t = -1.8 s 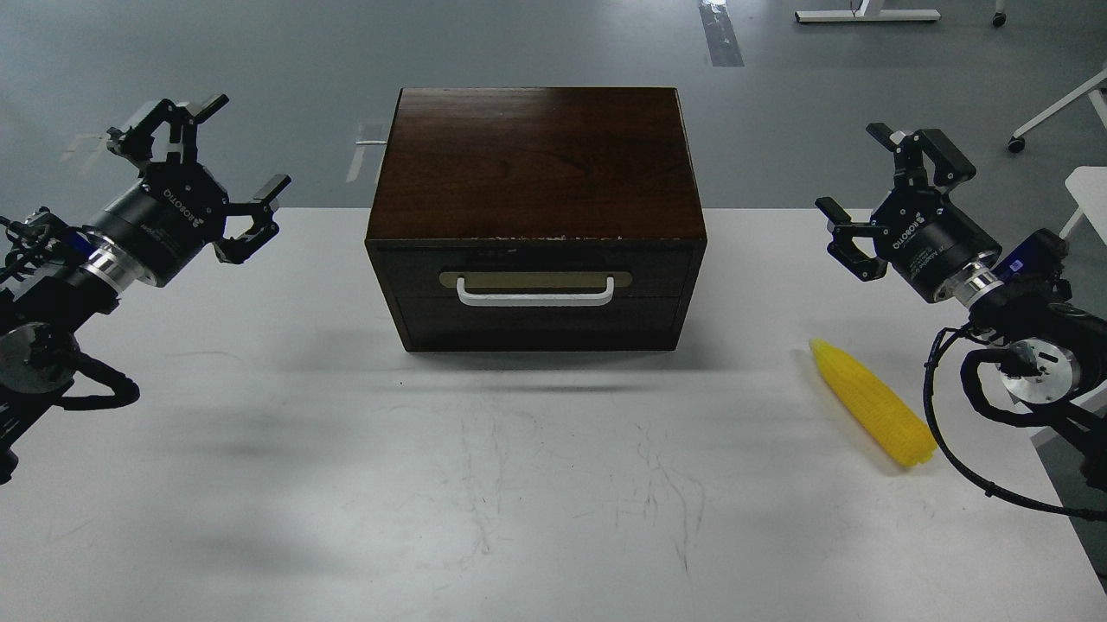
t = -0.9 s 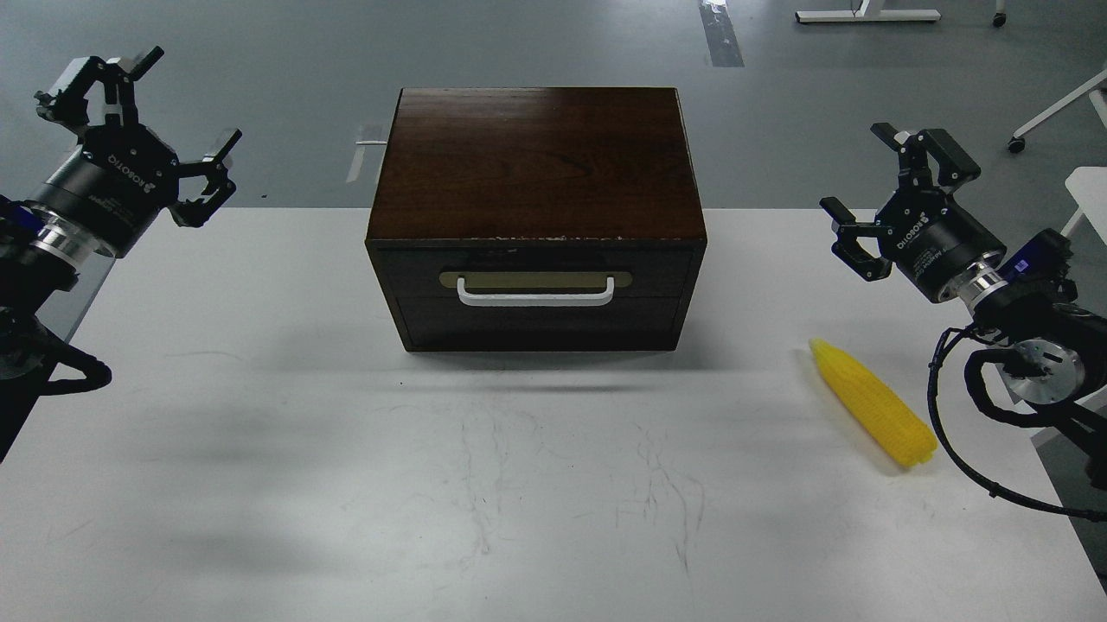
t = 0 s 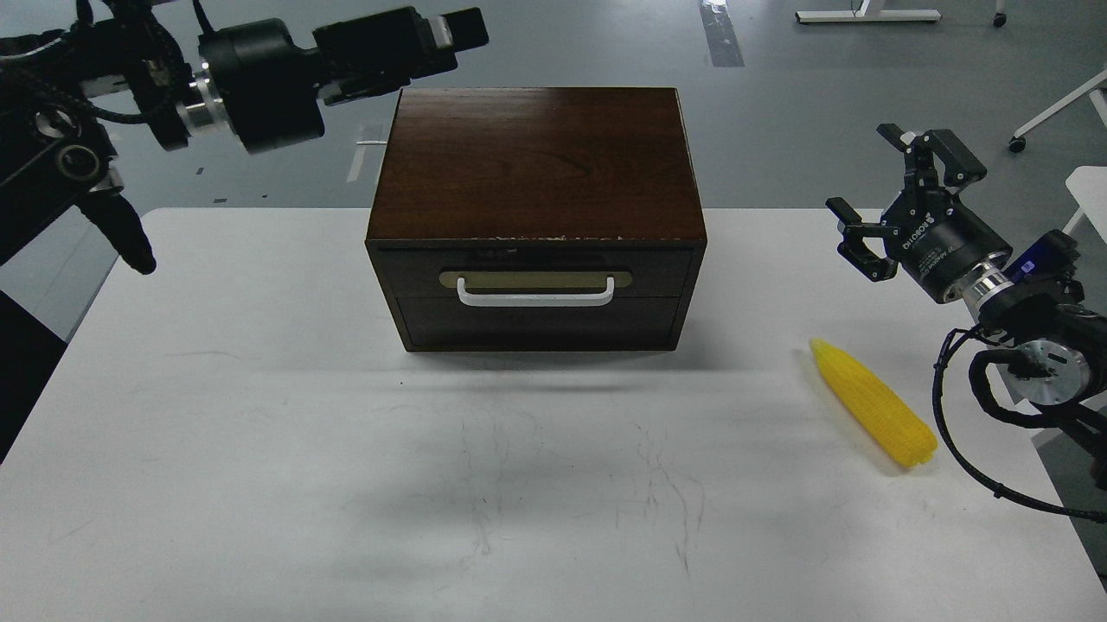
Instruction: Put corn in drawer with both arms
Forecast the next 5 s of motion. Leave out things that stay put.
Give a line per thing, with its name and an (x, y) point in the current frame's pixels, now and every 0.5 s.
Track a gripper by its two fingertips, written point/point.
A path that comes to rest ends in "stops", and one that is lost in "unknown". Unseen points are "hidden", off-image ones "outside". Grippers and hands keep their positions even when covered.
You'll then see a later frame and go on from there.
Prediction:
robot's left gripper: (480, 16)/(456, 45) (607, 253)/(578, 174) (568, 324)/(570, 237) (536, 346)/(547, 263) (524, 346)/(535, 264) (521, 351)/(532, 271) (512, 353)/(523, 275) (517, 360)/(528, 283) (515, 366)/(527, 289) (522, 379)/(536, 302) (527, 424)/(546, 345)

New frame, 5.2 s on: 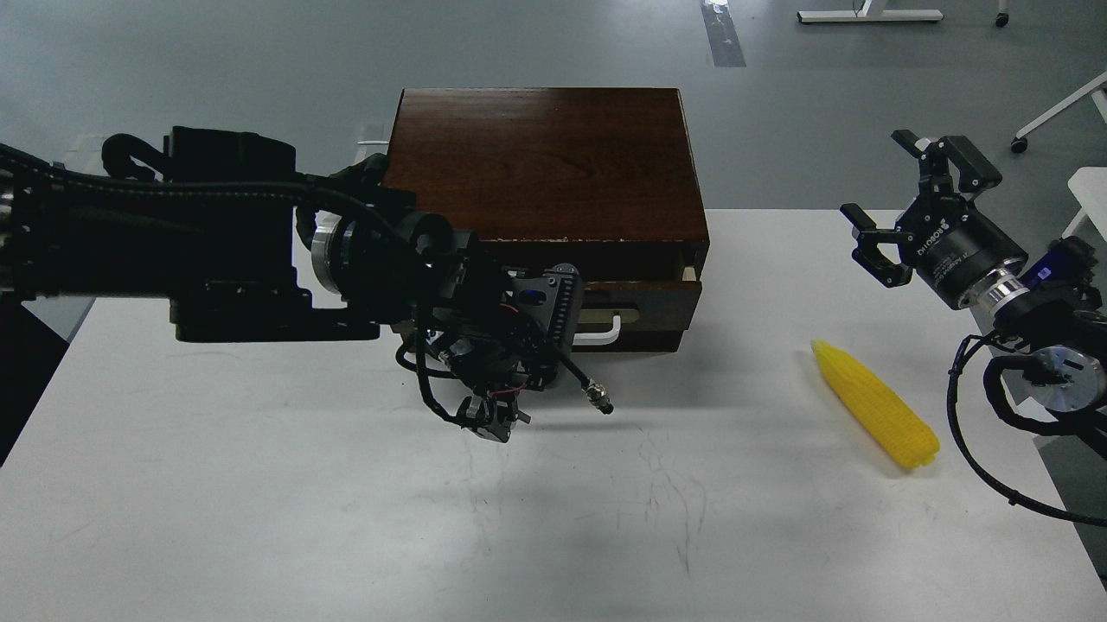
wooden drawer with white handle: (536, 295) (536, 314) (536, 325) stops
robot's left gripper: (527, 445)/(551, 364) (522, 479)/(551, 397) (519, 499)/(552, 415) (521, 480)/(553, 396) (525, 460)/(557, 374) (599, 435)/(620, 329) (643, 209)/(597, 165) outside/(443, 50) (265, 7)/(321, 91) (202, 7)/(273, 86) (222, 8)/(293, 87)
robot's right gripper: (899, 135)/(850, 203) (906, 133)/(856, 201) (908, 133)/(857, 201) (908, 132)/(857, 200) (908, 132)/(857, 200) (908, 132)/(858, 200) (909, 132)/(858, 200) (911, 132)/(860, 200) (948, 108)/(894, 179) (972, 93)/(936, 168) (901, 288)/(946, 303)

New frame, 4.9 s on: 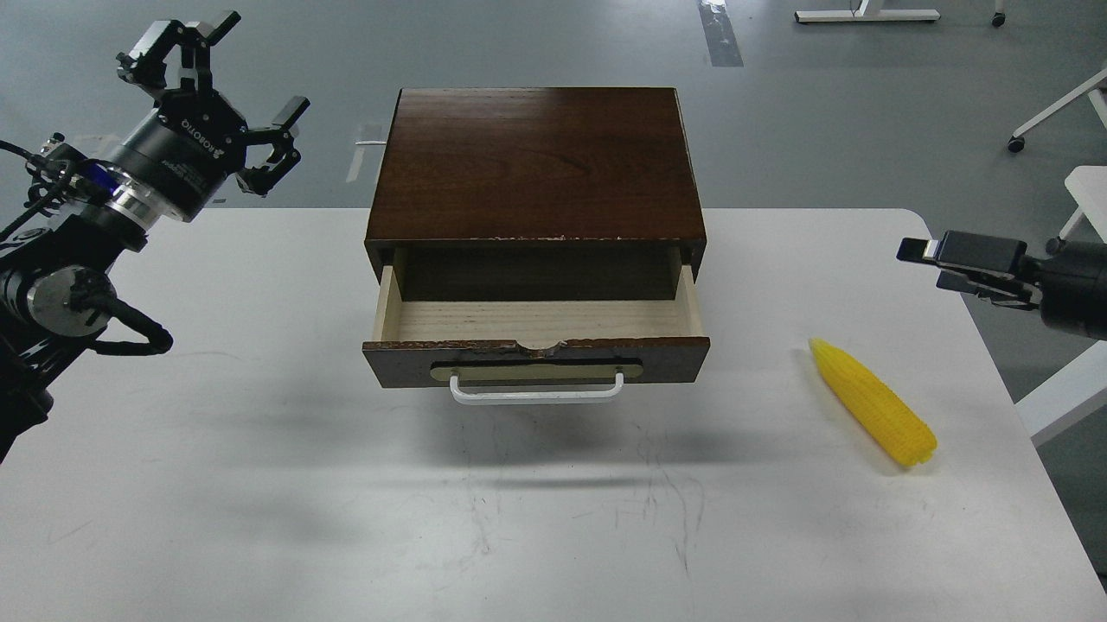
yellow corn cob: (874, 404) (874, 404) (874, 404) (870, 404) (838, 286) (772, 174) (588, 152) (507, 243) (526, 276) (535, 300) (541, 306)
robot's right gripper: (901, 259)/(939, 284) (886, 365)/(939, 352) (855, 404)/(903, 389) (864, 412)/(867, 411) (857, 345)/(858, 345) (764, 183)/(765, 182) (596, 169)/(596, 168) (532, 255)/(532, 254) (556, 286)/(556, 284) (559, 311)/(560, 306) (565, 324)/(566, 301)

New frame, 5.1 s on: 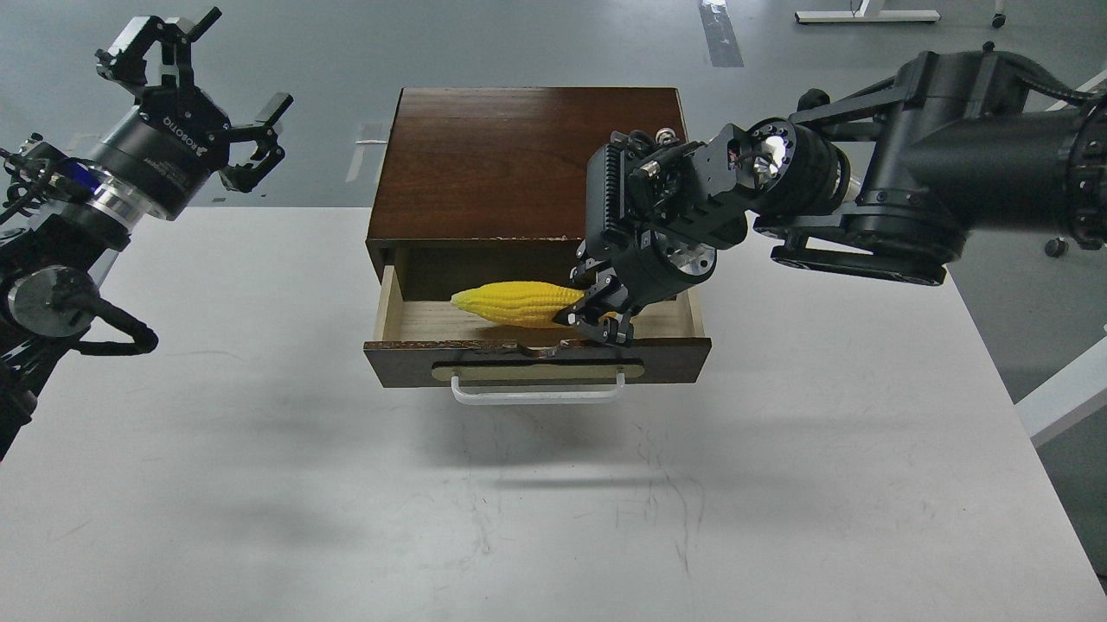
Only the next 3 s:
robot's right gripper: (565, 327)/(567, 298) (567, 329)/(569, 294) (567, 333)/(570, 286) (568, 328)/(572, 278) (529, 224)/(549, 170) outside outside/(919, 63)

